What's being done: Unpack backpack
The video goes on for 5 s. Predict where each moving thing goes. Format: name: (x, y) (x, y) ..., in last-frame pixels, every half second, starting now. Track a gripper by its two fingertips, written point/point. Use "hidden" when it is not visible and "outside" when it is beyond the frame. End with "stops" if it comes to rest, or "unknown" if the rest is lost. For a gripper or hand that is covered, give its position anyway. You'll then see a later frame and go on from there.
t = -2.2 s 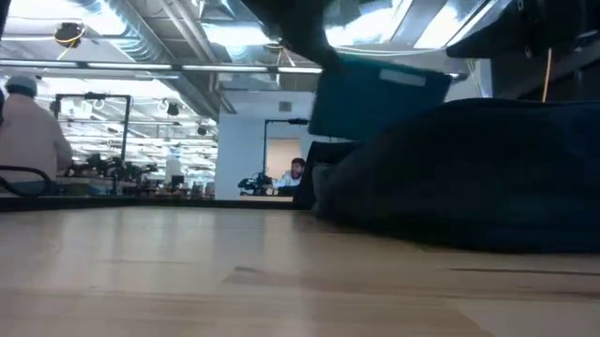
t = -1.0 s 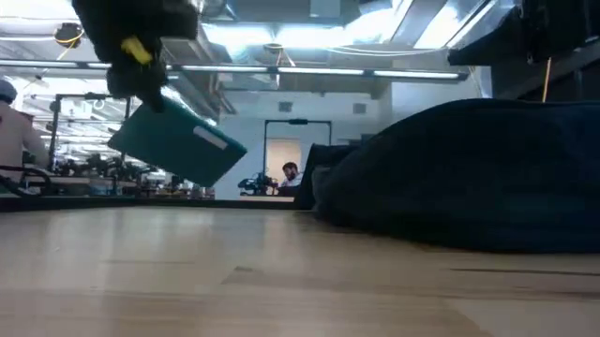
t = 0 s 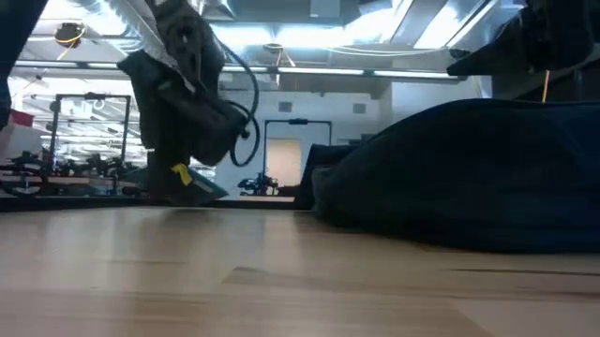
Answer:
teal notebook: (175, 184) (174, 187) (172, 190) (172, 193) (172, 195) (173, 199) (174, 205) stops
left gripper: (171, 200)/(176, 192) (166, 205)/(172, 195) (160, 209)/(167, 199) (159, 211)/(167, 199) (159, 212)/(167, 196) (163, 215)/(172, 194) (173, 217)/(180, 196) (192, 210)/(194, 195) (267, 160)/(263, 152) (355, 121)/(350, 116) (364, 172)/(357, 168)
right gripper: (446, 69)/(449, 74) (446, 71)/(449, 76) (445, 72)/(449, 77) (445, 72)/(449, 78) (445, 72)/(449, 78) (445, 72)/(449, 78) (445, 72)/(449, 78) (446, 74)/(449, 79) (448, 78)/(450, 83) (449, 84)/(452, 88) (452, 91)/(456, 97)

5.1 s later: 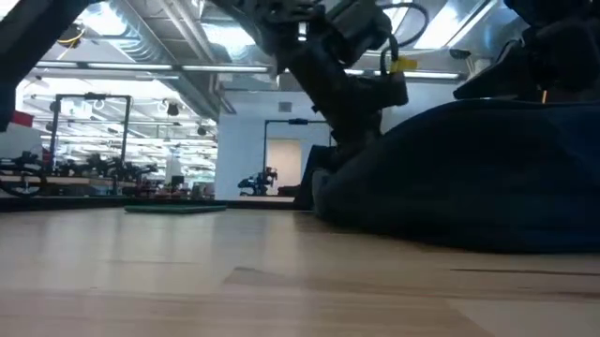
white charger with cable: hidden hidden hidden hidden (387, 117) hidden hidden (154, 128) (184, 201) stops
left gripper: (366, 183)/(358, 178) (366, 190)/(352, 182) (369, 199)/(359, 192) (370, 198)/(366, 195) (398, 108)/(394, 106) outside (185, 39)/(180, 37) (170, 122)/(167, 119) (216, 149)/(212, 149) (291, 98)/(285, 110) (317, 102)/(311, 113)
right gripper: (453, 93)/(457, 98) (453, 93)/(457, 98) (453, 92)/(457, 98) (454, 94)/(457, 100) (455, 96)/(458, 103) (452, 92)/(456, 97) (439, 91)/(443, 97) (405, 97)/(409, 101) (407, 119)/(412, 124) (388, 113)/(395, 123) (376, 95)/(383, 106)

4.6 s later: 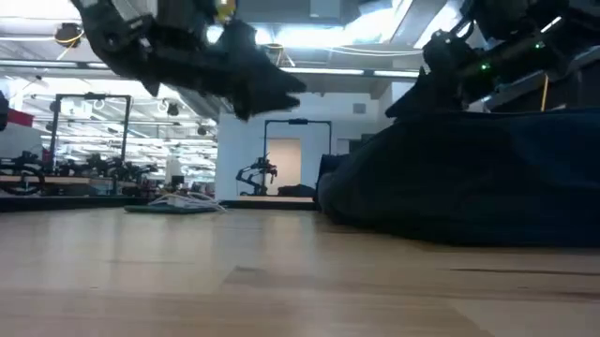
dark navy backpack: (471, 179) (471, 179) (471, 179) (471, 179) (471, 179) (471, 179) (473, 181) (469, 180) (462, 179) (455, 178) (454, 177)
left gripper: (307, 88)/(300, 102) (317, 105)/(311, 116) (315, 115)/(308, 122) (314, 116)/(309, 122) (315, 113)/(310, 119) (318, 103)/(313, 111) (318, 109)/(311, 118) (317, 112)/(308, 122) stops
right gripper: (384, 112)/(392, 123) (377, 96)/(383, 107) (379, 104)/(386, 114) (406, 119)/(413, 125) (464, 141)/(471, 144) (503, 168)/(511, 168) (509, 180)/(517, 180) (500, 171)/(508, 171) (495, 172)/(502, 172) (490, 173)/(496, 173) (470, 136)/(476, 137)

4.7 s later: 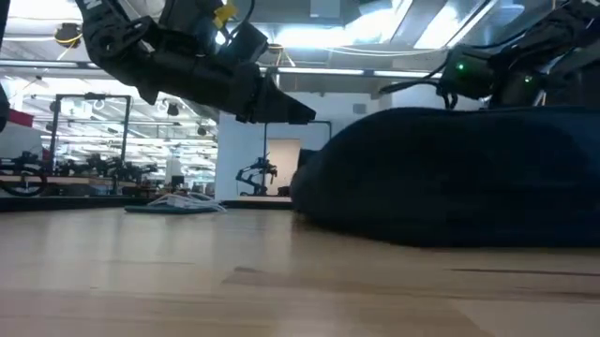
dark navy backpack: (452, 177) (455, 177) (458, 178) (463, 179) (468, 180) (468, 180) (468, 180) (468, 180) (457, 176) (439, 173) (429, 171)
right gripper: (487, 173)/(493, 173) (459, 112)/(465, 113) (430, 51)/(436, 53) (415, 21)/(421, 24) (440, 73)/(447, 75) (478, 149)/(489, 149) (485, 171)/(495, 171) (492, 192)/(502, 192) (473, 197)/(483, 197) (450, 183)/(457, 183) (441, 164)/(446, 164)

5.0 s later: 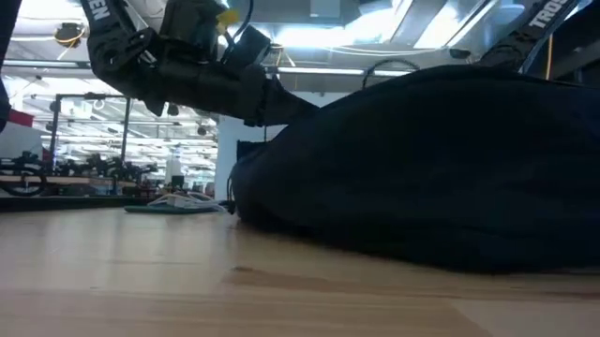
dark navy backpack: (429, 171) (431, 175) (433, 178) (444, 154) (441, 145) (433, 162) (425, 179) (422, 186) stops
white mesh pouch with pink trim: hidden hidden (445, 101) (445, 40) (422, 39) (403, 53) (384, 67) (377, 55) (372, 26) (352, 66) (386, 108)
left gripper: (324, 111)/(319, 119) (325, 109)/(320, 116) (326, 107)/(322, 113) (326, 110)/(322, 117) (324, 112)/(320, 119) (325, 112)/(320, 119) (325, 112)/(320, 119) (325, 112)/(321, 118) (325, 110)/(320, 115) (270, 94)/(262, 100) (231, 54)/(201, 68)
right gripper: (441, 164)/(446, 164) (445, 112)/(450, 112) (450, 61)/(455, 61) outside (441, 23)/(446, 23) (429, 31)/(434, 32) (417, 39)/(422, 41) (412, 36)/(417, 39) (412, 28)/(416, 32) outside (356, 0)/(362, 0)

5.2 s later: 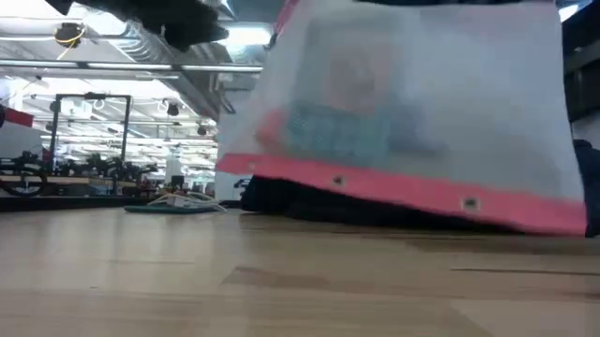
white mesh pouch with pink trim: (412, 114) (400, 112) (408, 142) (407, 143) (406, 143) (406, 143) (406, 143) (406, 142) (403, 137) (403, 141) (399, 148)
left gripper: (229, 33)/(186, 51) (242, 25)/(212, 81) (264, 37)/(227, 81) (269, 46)/(231, 95) (274, 56)/(235, 109) (278, 62)/(239, 119) (278, 55)/(243, 114) (278, 49)/(248, 110) (284, 48)/(247, 100) (285, 47)/(255, 87) (289, 53)/(279, 68)
right gripper: (356, 0)/(362, 0) (376, 9)/(381, 8) (363, 43)/(367, 40) (362, 44)/(366, 41) (361, 45)/(365, 42) (360, 46)/(365, 42) (360, 45)/(365, 42) (360, 45)/(365, 41) (358, 40)/(364, 35) (355, 53)/(367, 39) (348, 48)/(356, 34)

